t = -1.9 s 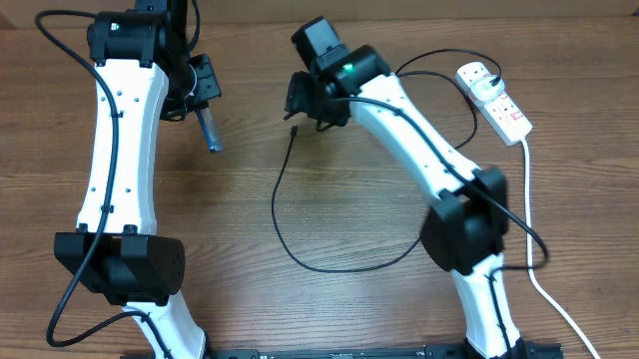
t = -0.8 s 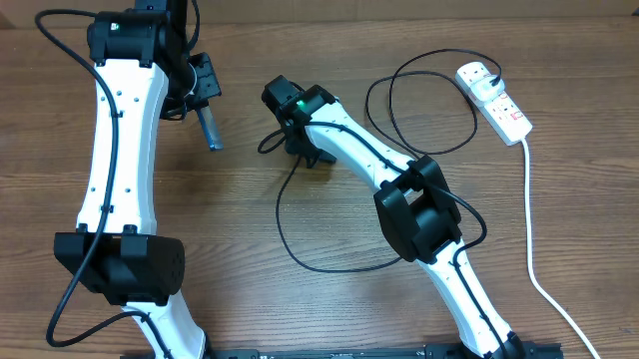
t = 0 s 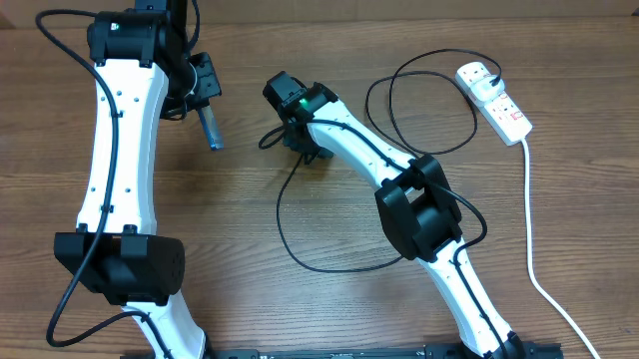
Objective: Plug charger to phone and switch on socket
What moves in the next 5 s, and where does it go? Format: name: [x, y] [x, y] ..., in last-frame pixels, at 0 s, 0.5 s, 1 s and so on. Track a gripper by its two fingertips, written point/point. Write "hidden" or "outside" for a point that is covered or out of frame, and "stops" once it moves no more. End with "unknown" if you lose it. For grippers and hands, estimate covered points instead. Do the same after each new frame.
blue-screen Galaxy smartphone: [206, 114] [206, 114] [206, 114] [218, 106] [267, 64] [290, 41] [305, 43] [310, 45] [310, 45] [302, 40] [271, 44]
black charger cable plug: hidden hidden hidden hidden hidden [331, 128] [329, 127] [332, 113] [325, 115] [324, 117] [332, 126]
robot's left gripper: [202, 103]/[202, 103] [202, 103]/[202, 103] [202, 103]/[202, 103] [208, 100]/[208, 99] [271, 56]/[271, 56] [283, 17]/[283, 17] [309, 30]/[309, 30] [309, 31]/[309, 31] [309, 31]/[309, 31] [309, 30]/[309, 30] [257, 28]/[257, 28]
robot's right gripper: [310, 144]/[320, 147] [316, 146]/[323, 148] [321, 138]/[326, 139] [322, 139]/[322, 139] [328, 118]/[328, 118] [346, 153]/[346, 153] [327, 149]/[327, 149] [327, 139]/[327, 139] [319, 134]/[319, 134] [327, 130]/[327, 130] [337, 126]/[337, 126]

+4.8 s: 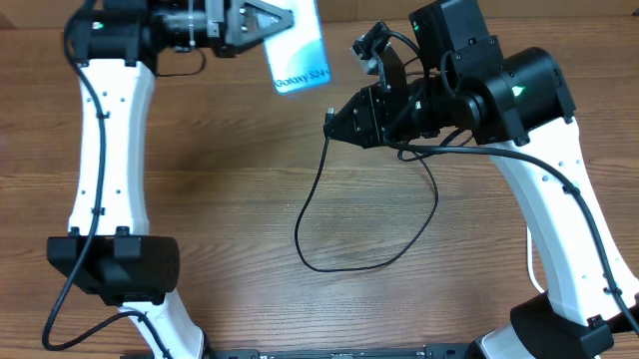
blue-screen Galaxy smartphone: [292, 34] [239, 59] [216, 73] [214, 74] [214, 76] [214, 77] [214, 78] [215, 79] [216, 80] [216, 80] [221, 78]
black charger cable plug: [329, 119] [337, 136] hidden hidden hidden hidden hidden hidden hidden hidden hidden
robot's left gripper: [285, 20]/[285, 20] [230, 58]/[230, 58] [213, 70]/[213, 70] [213, 71]/[213, 71] [212, 73]/[213, 73] [213, 74]/[213, 74] [213, 75]/[213, 75] [213, 77]/[213, 77] [213, 77]/[213, 77] [213, 77]/[213, 77] [219, 77]/[219, 77]
robot's right gripper: [331, 132]/[331, 132] [334, 128]/[334, 128] [353, 185]/[353, 185] [339, 223]/[341, 223] [328, 209]/[364, 215] [326, 206]/[371, 207] [346, 195]/[382, 212] [355, 208]/[374, 219] [352, 215]/[366, 222] [354, 217]/[359, 220] [351, 214]/[351, 214]

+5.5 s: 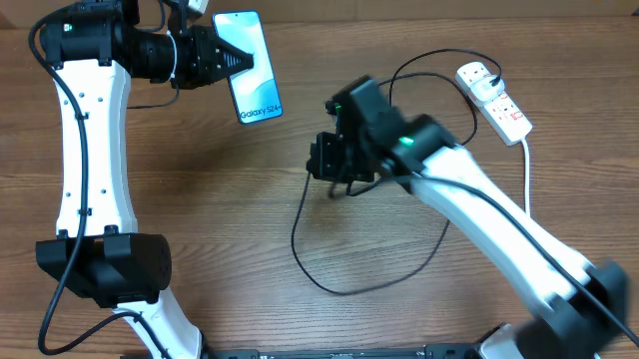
blue-screen Galaxy smartphone: [248, 68] [263, 58] [277, 61] [277, 67] [284, 72] stops
black charger cable plug: [312, 158] [298, 159] [295, 150] stops
robot's left gripper: [251, 61]/[251, 61] [267, 51]/[267, 51] [279, 54]/[279, 54] [279, 62]/[279, 62] [289, 66]/[289, 66] stops
robot's right gripper: [310, 168]/[310, 168] [297, 180]/[297, 180] [295, 171]/[295, 171] stops

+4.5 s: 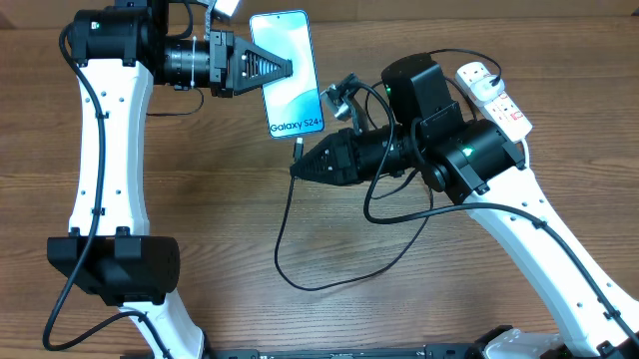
blue-screen Galaxy smartphone: [287, 74] [287, 73] [286, 73] [286, 74] [285, 78] [285, 84] [284, 89] stops
robot's left gripper: [289, 67]/[289, 67] [290, 66]/[290, 66] [290, 66]/[290, 66] [289, 67]/[289, 67] [289, 71]/[289, 71] [289, 79]/[289, 79] [288, 84]/[288, 84] stops
robot's right gripper: [296, 173]/[296, 173] [297, 172]/[297, 172] [295, 169]/[295, 169] [293, 168]/[293, 168] [297, 169]/[297, 169] [296, 172]/[296, 172] [299, 172]/[299, 172] [298, 168]/[298, 168] [296, 162]/[296, 162] [295, 160]/[295, 160] [289, 156]/[300, 155]

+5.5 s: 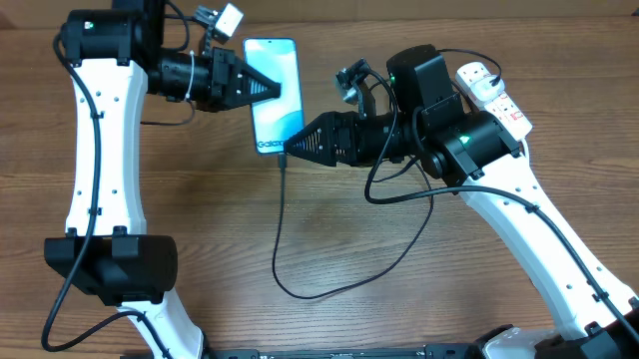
blue-screen Galaxy smartphone: [274, 96] [278, 119] [285, 131] [295, 136] [295, 136] [294, 135] [294, 136] [294, 140] stops
black charger cable plug: [283, 160] [280, 172] [283, 179] [291, 182] [294, 179] [296, 176] [296, 177] [293, 180] stops
robot's left gripper: [275, 90]/[275, 90] [264, 110]/[264, 110] [302, 138]/[303, 138] [299, 135]/[299, 135] [293, 134]/[293, 133] [294, 131]/[294, 131] [291, 132]/[295, 131] [280, 136]/[287, 135] [274, 138]/[282, 137] [236, 102]/[274, 93] [174, 70]/[237, 62]
robot's right gripper: [290, 149]/[315, 150] [327, 148]/[368, 156] [375, 134]/[419, 150] [376, 135]/[420, 150] [376, 134]/[420, 150] [376, 133]/[420, 149] [376, 133]/[420, 149] [376, 133]/[420, 149] [376, 133]/[420, 149] [408, 135]/[453, 154] [492, 81]/[541, 108]

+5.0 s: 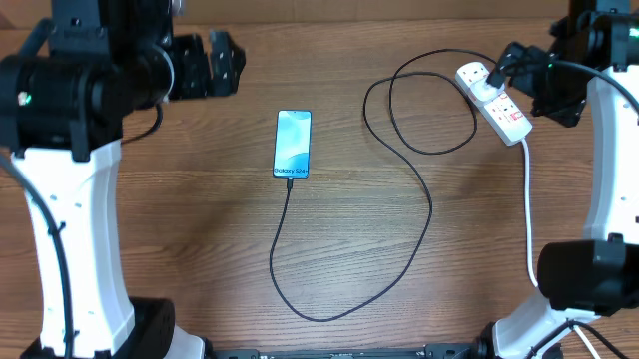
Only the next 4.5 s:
robot's left gripper: [174, 70]/[237, 62] [124, 133]/[199, 122] [109, 151]/[187, 141] [137, 126]/[207, 114] [156, 118]/[222, 106] stops
robot's right gripper: [492, 81]/[541, 108] [542, 68]/[589, 99] [539, 73]/[579, 101] [512, 99]/[549, 125] [515, 89]/[549, 117] [511, 97]/[544, 126] [507, 94]/[540, 122] [506, 96]/[538, 125] [501, 100]/[534, 128] [503, 105]/[537, 134]

